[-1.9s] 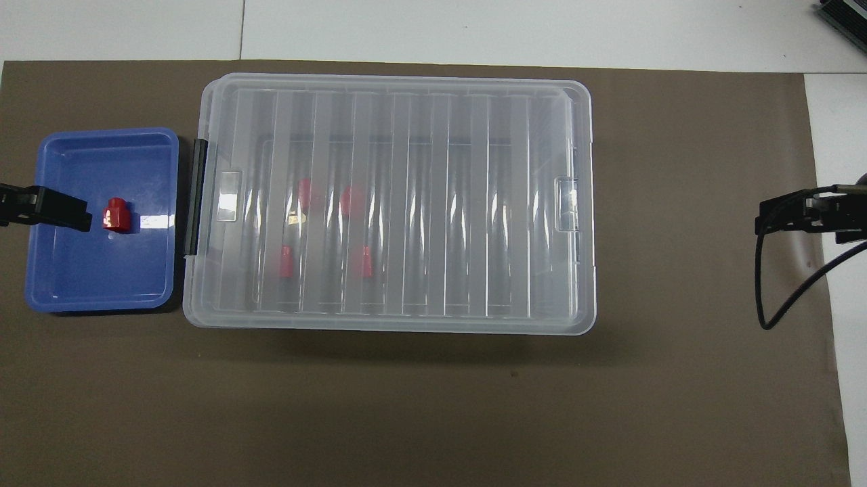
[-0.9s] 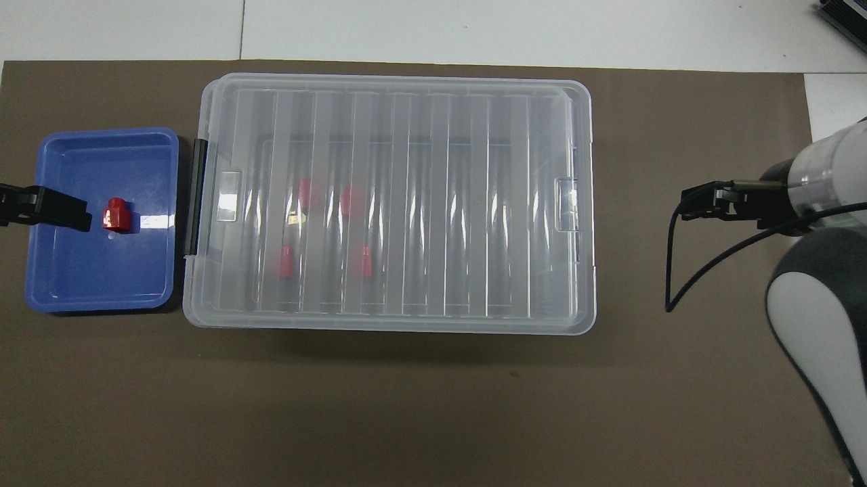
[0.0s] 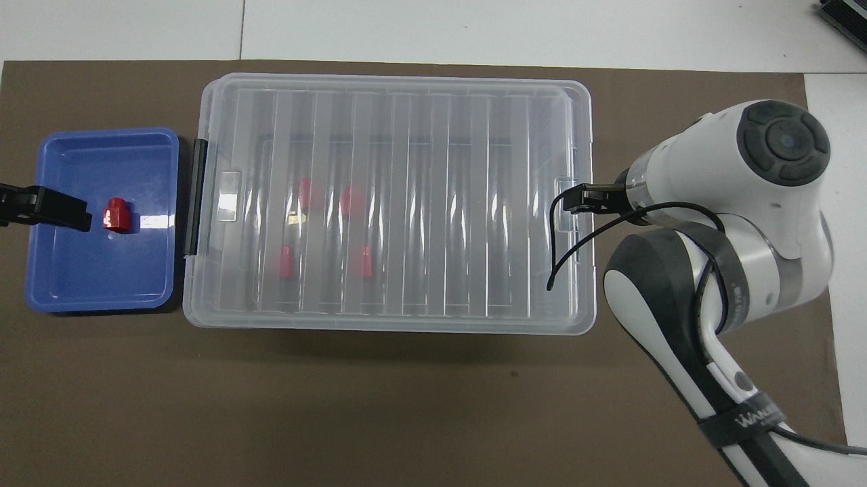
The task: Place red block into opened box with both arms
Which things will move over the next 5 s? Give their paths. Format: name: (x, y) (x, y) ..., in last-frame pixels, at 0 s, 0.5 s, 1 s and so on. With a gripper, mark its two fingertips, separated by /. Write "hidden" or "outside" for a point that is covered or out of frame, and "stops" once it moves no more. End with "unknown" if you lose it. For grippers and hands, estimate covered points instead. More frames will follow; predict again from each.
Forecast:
clear plastic lid: (394, 203) (394, 203) (394, 203) (420, 203) (458, 203) (506, 204) (548, 206) stops
robot's left gripper: (81, 221)/(5, 216) (81, 221)/(5, 216) (81, 221)/(5, 216) (81, 221)/(5, 216) (69, 227)/outside outside (54, 191)/outside (106, 205)/(53, 214) (137, 211)/(87, 217) (139, 219)/(91, 222) (128, 221)/(109, 222)
robot's right gripper: (634, 211)/(577, 207) (629, 210)/(573, 207) (634, 208)/(578, 207) (660, 201)/(604, 203) (698, 194)/(642, 201) (744, 190)/(689, 204) (784, 187)/(731, 209) (789, 184)/(735, 207) (790, 199)/(729, 209) (807, 205)/(738, 202) (833, 225)/(758, 219)

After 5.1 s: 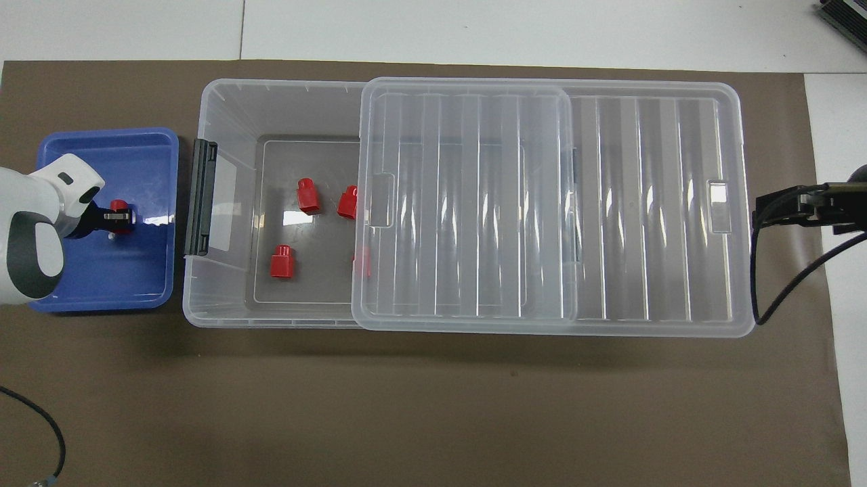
red block: (119, 216) (100, 209) (148, 190) (236, 187) (278, 209) (303, 246) (314, 248) stops
robot's left gripper: (128, 222)/(110, 223) (100, 211)/(80, 215) (176, 190)/(155, 199) (254, 176)/(236, 189) (290, 204)/(273, 216) (312, 246)/(294, 254) (322, 244)/(305, 252) (326, 244)/(309, 250) (335, 241)/(298, 255) (336, 239)/(291, 255) (325, 237)/(275, 254)
robot's right gripper: (834, 226)/(759, 220) (824, 227)/(749, 223) (820, 227)/(744, 224) (820, 227)/(744, 224) (819, 228)/(744, 224) (808, 231)/(735, 223) (807, 231)/(734, 224) (806, 230)/(733, 222) (806, 229)/(733, 222) (807, 226)/(734, 219) (802, 206)/(735, 198)

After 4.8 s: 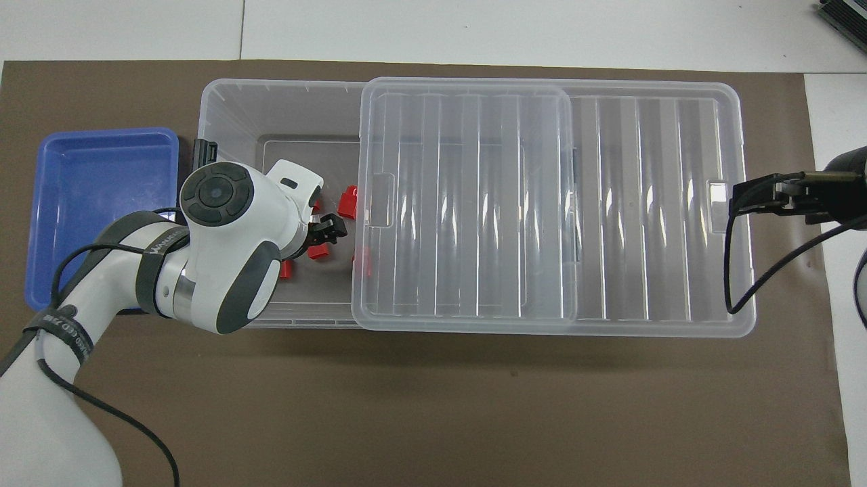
clear plastic lid: (553, 206) (553, 206) (553, 206) (553, 206) (540, 206) (512, 205) (472, 204) (428, 203) (405, 203) (397, 203) (394, 203)
robot's left gripper: (330, 236)/(282, 253) (293, 226)/(236, 247) (188, 207)/(122, 227) (117, 200)/(48, 223) (121, 205)/(50, 210) (134, 213)/(64, 213) (130, 219)/(61, 213) (133, 219)/(64, 212) (135, 223)/(67, 215) (106, 223)/(34, 210) (106, 220)/(34, 207)
robot's right gripper: (807, 215)/(735, 207) (792, 186)/(745, 179) (772, 167)/(771, 167) (755, 161)/(754, 161) (738, 160)/(738, 160) (706, 166)/(705, 166) (667, 169)/(667, 169) (626, 173)/(625, 173) (605, 177)/(605, 177) (598, 179)/(598, 179) (596, 179)/(596, 179)

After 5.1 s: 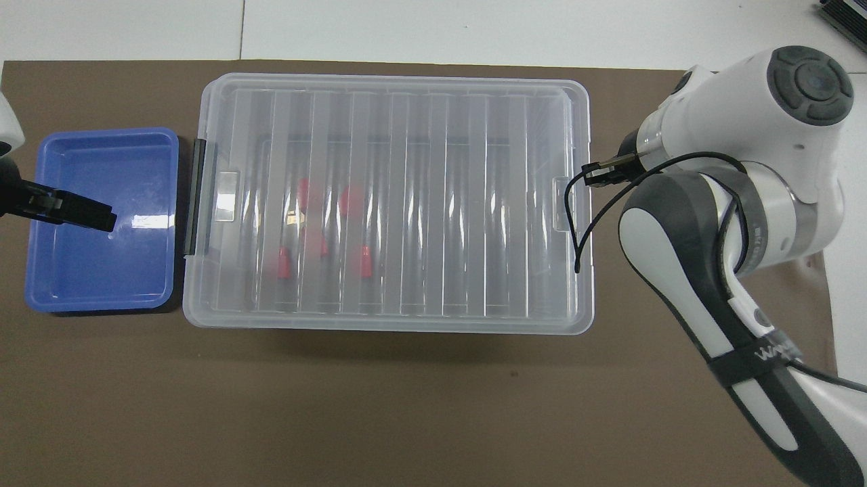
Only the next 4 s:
robot's left gripper: (106, 220)/(34, 207) (101, 220)/(29, 207) (111, 221)/(39, 207) (144, 227)/(74, 208) (149, 234)/(80, 214) (148, 235)/(78, 215) (149, 236)/(79, 216) (146, 236)/(76, 216) (133, 234)/(63, 217)
robot's right gripper: (599, 180)/(599, 180) (667, 183)/(665, 183) (767, 194)/(713, 189) (824, 215)/(751, 204) (824, 223)/(750, 212) (823, 223)/(749, 212) stops

